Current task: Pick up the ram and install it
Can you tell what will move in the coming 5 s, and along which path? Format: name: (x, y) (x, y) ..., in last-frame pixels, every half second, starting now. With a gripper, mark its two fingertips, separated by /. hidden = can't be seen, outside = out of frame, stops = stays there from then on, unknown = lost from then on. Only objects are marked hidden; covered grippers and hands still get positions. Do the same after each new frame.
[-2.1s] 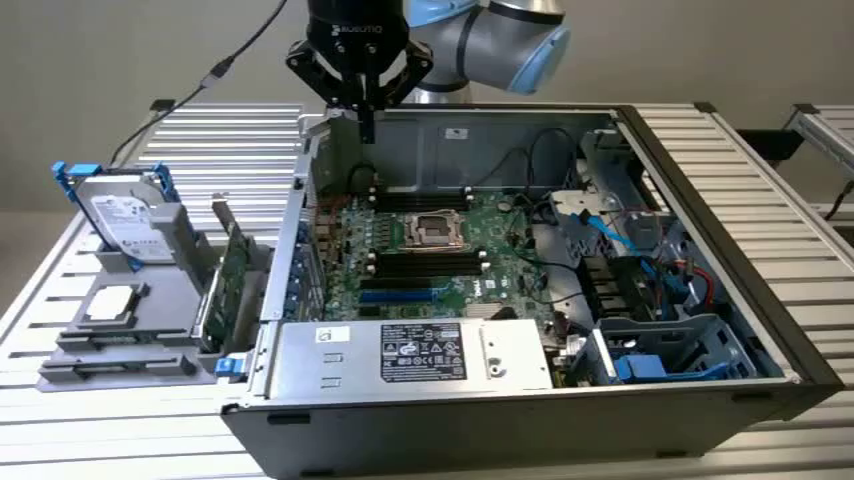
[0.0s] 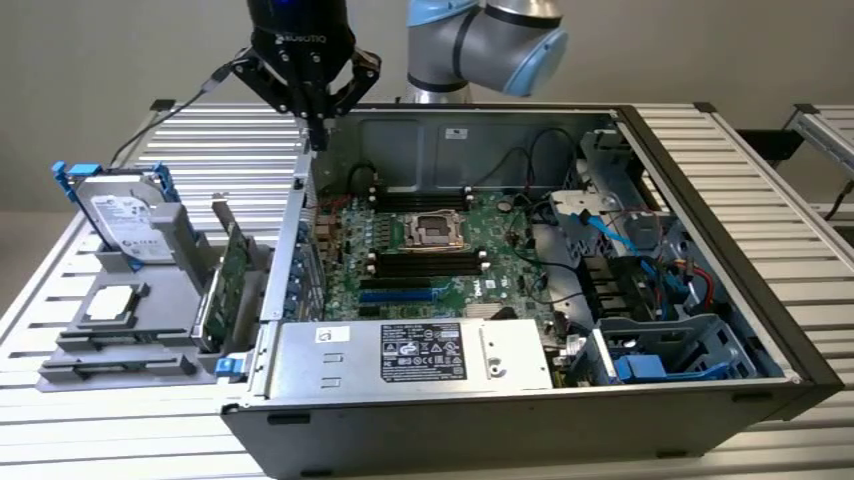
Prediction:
gripper: (320, 145)/(319, 145) (299, 151)/(299, 151) (288, 155)/(287, 155) (274, 160)/(274, 160) (259, 164)/(259, 164) (243, 169)/(242, 169) (226, 174)/(225, 174) (208, 180)/(208, 180) (191, 186)/(191, 186) (175, 191)/(174, 191) (160, 197)/(159, 197)

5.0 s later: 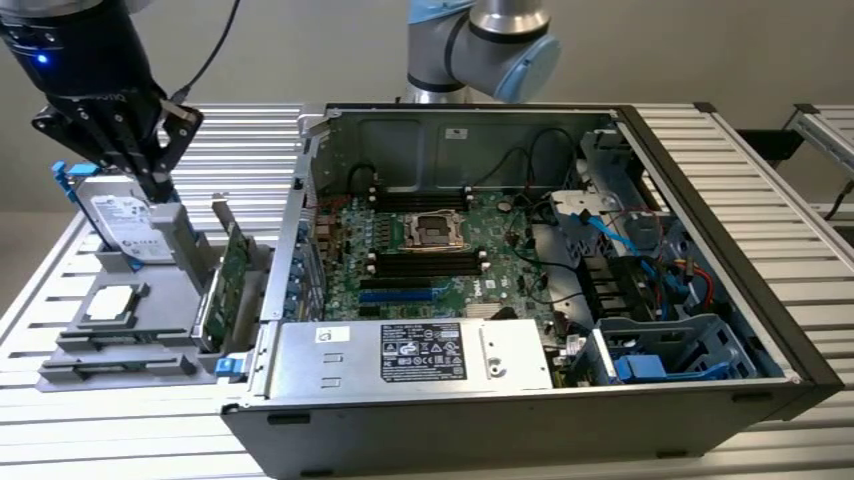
gripper: (160, 197)/(159, 197) (147, 203)/(146, 203) (135, 211)/(134, 211) (124, 218)/(123, 218) (112, 227)/(111, 227) (101, 234)/(100, 234) (93, 240)/(92, 240) stops

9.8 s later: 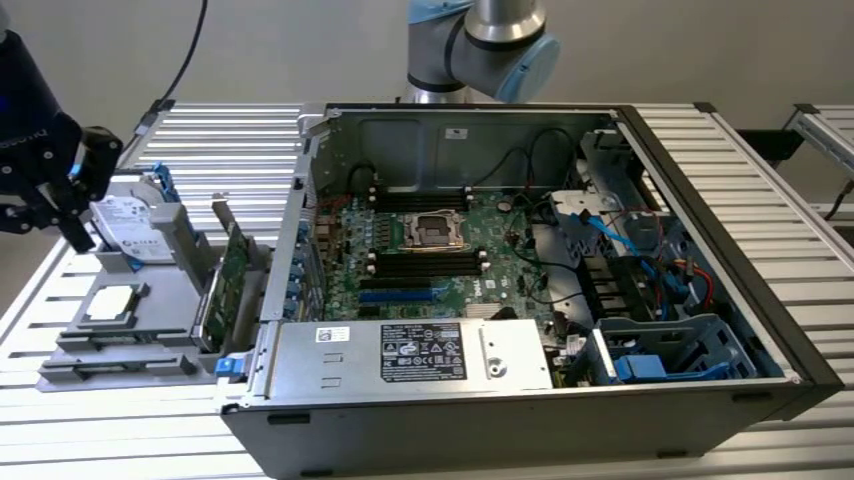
gripper: (79, 247)/(79, 247) (79, 248)/(79, 248) (79, 249)/(79, 249) (79, 250)/(79, 251) (79, 251)/(79, 252) (80, 252)/(79, 253) (80, 253)/(80, 254) (81, 254)/(81, 255) (82, 255)/(81, 255) (81, 255)/(80, 256) (85, 248)/(75, 265)

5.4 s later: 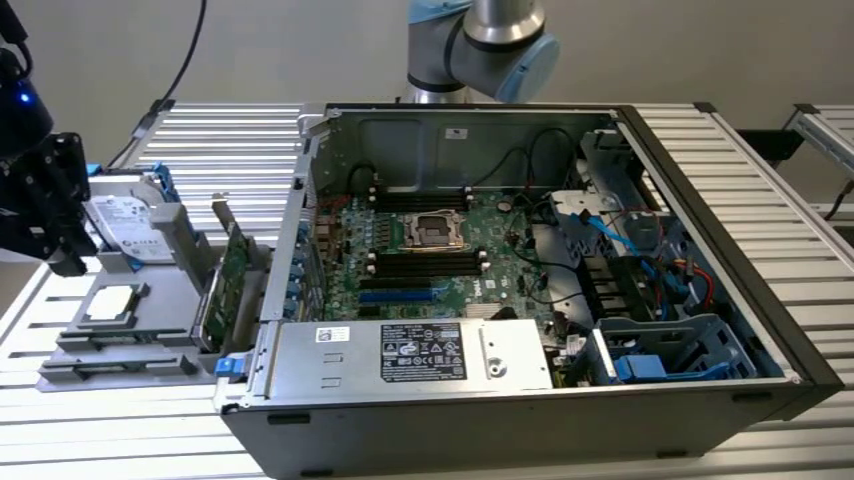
gripper: (81, 258)/(70, 275) (77, 274)/(66, 292) (75, 288)/(64, 307) (76, 300)/(66, 318) (81, 306)/(71, 325) (84, 312)/(75, 331) (89, 318)/(80, 337) (94, 323)/(85, 342) (98, 328)/(90, 347) (103, 333)/(95, 352) (107, 338)/(100, 356)

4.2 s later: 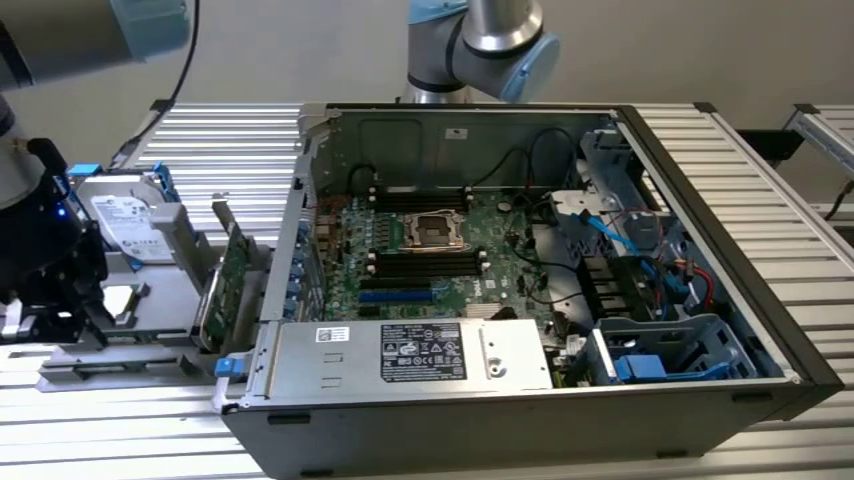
gripper: (100, 330)/(92, 349) (105, 335)/(97, 353) (109, 340)/(101, 358) (111, 345)/(104, 363) (114, 350)/(107, 368) (116, 355)/(109, 373) (115, 359)/(108, 376) (119, 359)/(113, 376) stops

